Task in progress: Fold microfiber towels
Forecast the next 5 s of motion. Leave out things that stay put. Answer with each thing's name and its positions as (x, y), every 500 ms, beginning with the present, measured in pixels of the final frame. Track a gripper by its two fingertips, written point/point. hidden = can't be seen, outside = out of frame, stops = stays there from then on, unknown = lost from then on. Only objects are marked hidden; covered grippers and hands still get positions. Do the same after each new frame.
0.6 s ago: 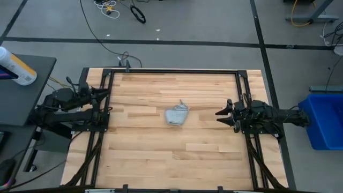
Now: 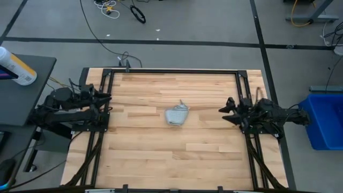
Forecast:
robot's left gripper: (112, 95)/(112, 98) (111, 105)/(110, 108) (112, 110)/(111, 113) (127, 100)/(127, 104) (127, 114)/(125, 118) (126, 109)/(124, 114) stops
robot's right gripper: (222, 118)/(218, 111) (263, 104)/(256, 95) (283, 100)/(277, 93) (282, 99)/(278, 94) (281, 98)/(279, 95) (280, 97)/(280, 96) (282, 99)/(278, 93) (283, 101)/(277, 92) (282, 99)/(278, 94) (281, 98)/(279, 95) (280, 97)/(280, 96)

